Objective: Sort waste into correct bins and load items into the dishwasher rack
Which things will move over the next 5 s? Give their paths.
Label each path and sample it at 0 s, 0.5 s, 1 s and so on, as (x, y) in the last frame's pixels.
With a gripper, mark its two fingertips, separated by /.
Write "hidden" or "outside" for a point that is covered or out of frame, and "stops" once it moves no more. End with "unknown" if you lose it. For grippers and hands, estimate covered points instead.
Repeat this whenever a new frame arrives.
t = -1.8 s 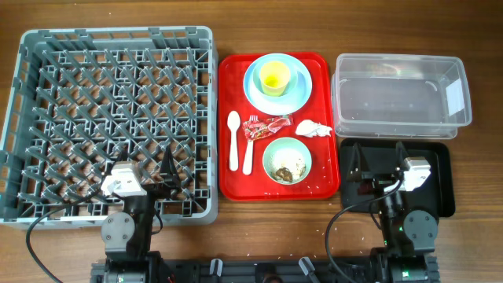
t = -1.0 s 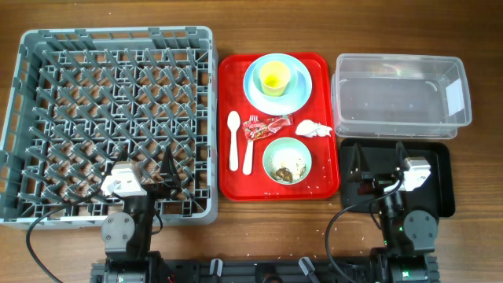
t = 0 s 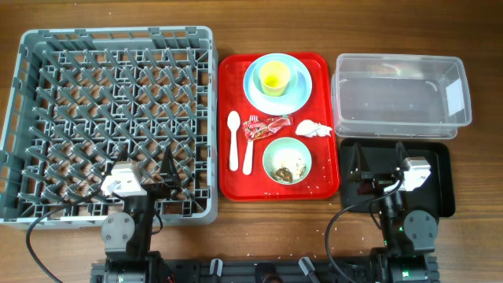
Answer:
white plastic spoon: (233, 138) (233, 138) (233, 138) (233, 138) (233, 138) hidden hidden hidden hidden hidden (206, 144)
robot's left gripper: (126, 151)/(167, 148) (126, 151)/(167, 148) (152, 140)/(192, 156) (178, 109)/(193, 105) (230, 150)/(238, 150) (235, 136)/(238, 136) (235, 134)/(238, 134) (233, 139)/(237, 139) (233, 141)/(239, 141) (226, 117)/(227, 117) (200, 124)/(203, 124)

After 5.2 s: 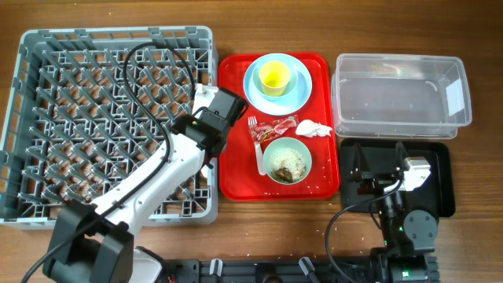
white plastic spoon: (206, 144) (194, 149) (195, 149) (196, 130) (199, 117) (205, 119) (206, 119) (206, 118) (206, 118) (205, 116) (204, 113)
robot's left gripper: (194, 125)/(197, 126) (175, 131)/(193, 124) (182, 128)/(189, 125) (176, 108)/(176, 108) (178, 88)/(179, 88) (181, 91)/(202, 89) (190, 102)/(201, 100) (191, 90)/(198, 90) (200, 95)/(206, 96) (201, 98)/(207, 98) (198, 90)/(198, 90)

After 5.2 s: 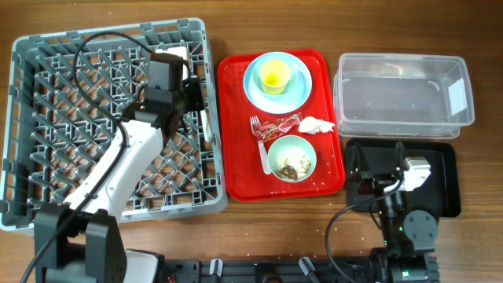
grey dishwasher rack: (112, 126) (112, 126) (112, 126) (113, 124) (114, 115) stops
robot's left gripper: (192, 87)/(193, 87) (183, 97)/(203, 95) (208, 114)/(221, 114) (214, 134)/(218, 135) (213, 130)/(216, 130) (203, 105)/(219, 104) (253, 151)/(259, 150) (259, 149)/(265, 148) (264, 149)/(271, 148) (256, 152)/(262, 152) (251, 150)/(261, 150)

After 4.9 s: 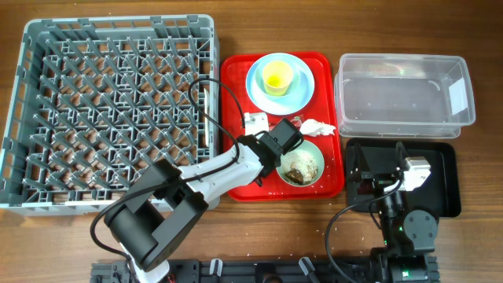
robot's left gripper: (251, 151)/(261, 150) (248, 145)/(256, 144) (253, 142)/(253, 142) (243, 117)/(243, 117) (187, 115)/(187, 115) (192, 119)/(199, 119) (171, 107)/(206, 104) (128, 117)/(170, 101) stops
robot's right gripper: (357, 144)/(396, 142) (357, 144)/(396, 142) (357, 144)/(396, 143) (357, 144)/(396, 142) (357, 144)/(396, 143) (357, 144)/(396, 142) (357, 144)/(396, 142) (357, 144)/(396, 142) (362, 133)/(403, 130) (301, 100)/(326, 112) (299, 116)/(321, 118)

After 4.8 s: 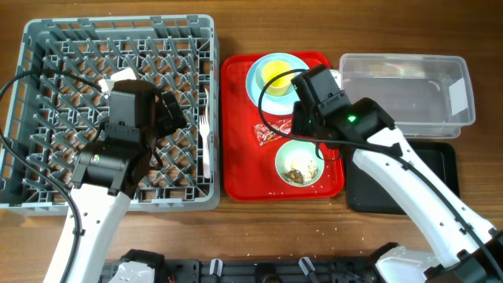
robot's right gripper: (301, 115)/(315, 116) (302, 125)/(316, 126) (296, 125)/(318, 127) (308, 131)/(311, 132) (311, 103)/(321, 104) (302, 129)/(328, 132) (301, 129)/(321, 132) (312, 116)/(313, 116) (369, 85)/(369, 85) (362, 86)/(400, 100) (288, 98)/(312, 107)

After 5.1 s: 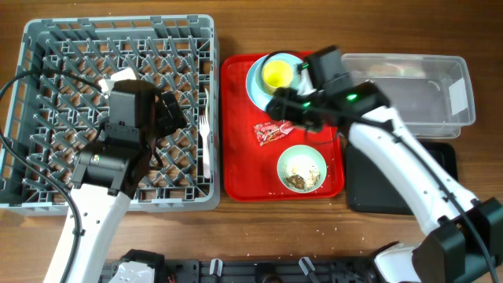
red candy wrapper: (278, 129) hidden (278, 129) (278, 129) (278, 129) (277, 127) (275, 124) (283, 125) (289, 126) stops
robot's right gripper: (265, 110)/(290, 116) (250, 127)/(275, 131) (273, 113)/(300, 127) (266, 116)/(298, 133) (271, 127)/(288, 136) (267, 121)/(284, 131) (268, 121)/(285, 130) (288, 122)/(303, 131) (285, 107)/(301, 114) (283, 119)/(297, 126) (275, 119)/(290, 126)

